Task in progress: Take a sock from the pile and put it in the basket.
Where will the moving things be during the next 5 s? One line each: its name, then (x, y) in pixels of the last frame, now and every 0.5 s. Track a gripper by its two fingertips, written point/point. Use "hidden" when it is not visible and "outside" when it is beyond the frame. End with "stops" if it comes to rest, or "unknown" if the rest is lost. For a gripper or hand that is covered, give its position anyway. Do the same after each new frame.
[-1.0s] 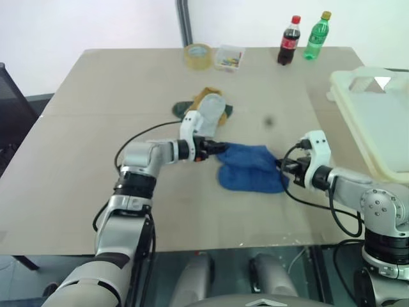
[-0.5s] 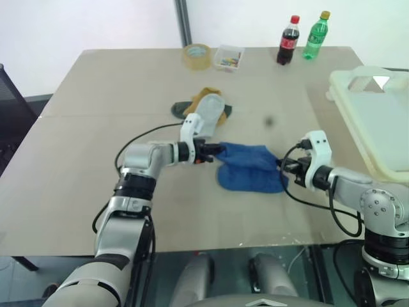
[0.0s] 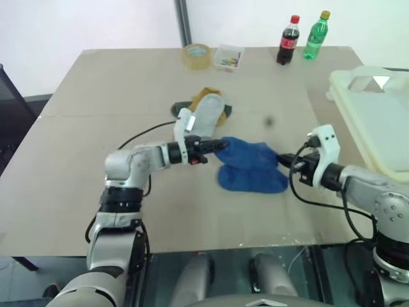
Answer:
blue sock: (247, 154) (250, 162) (254, 170) (257, 177) (254, 179) (253, 178) (253, 178) (253, 179) (254, 179) (258, 178) (261, 177)
blue sock: (252, 178) (253, 179) (253, 179) (255, 180) (254, 181) (253, 180) (253, 180) (253, 180) (254, 181) (258, 181) (261, 179)
left gripper: (228, 142)/(228, 145) (226, 151)/(226, 154) (228, 161)/(228, 164) (234, 171)/(233, 174) (228, 170)/(228, 173) (228, 169)/(228, 171) (227, 168)/(226, 171) (225, 166)/(224, 169) (232, 171)/(231, 174) (247, 175)/(244, 179) (247, 163)/(245, 168)
right gripper: (276, 156)/(276, 159) (284, 164)/(284, 166) (288, 169)/(288, 172) (289, 173)/(289, 175) (304, 169)/(287, 180) (280, 156)/(265, 173) (274, 159)/(261, 177) (270, 161)/(258, 179) stops

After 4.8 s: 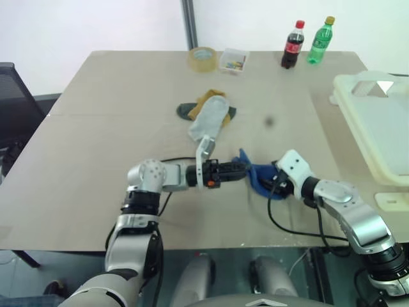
blue sock: (261, 177) (261, 177) (265, 176) (269, 175) (270, 176) (271, 179) (270, 182) (271, 182) (275, 183) (317, 158) (376, 132)
blue sock: (261, 179) (261, 179) (265, 178) (269, 178) (270, 179) (271, 181) (270, 184) (271, 184) (275, 185) (317, 160) (376, 135)
left gripper: (251, 166)/(248, 171) (242, 159)/(240, 164) (253, 161)/(251, 165) (265, 162)/(263, 166) (267, 165)/(265, 168) (270, 167)/(268, 171) (271, 169)/(269, 173) (255, 167)/(258, 175) (249, 161)/(254, 178) (255, 151)/(259, 173) (258, 142)/(264, 165)
right gripper: (272, 162)/(259, 180) (272, 162)/(259, 180) (272, 162)/(260, 180) (272, 162)/(261, 180) (284, 165)/(270, 184) (289, 168)/(272, 186) (285, 175)/(270, 189) (276, 180)/(270, 187) (274, 182)/(273, 185) (316, 158)/(315, 161) (354, 133)/(353, 136)

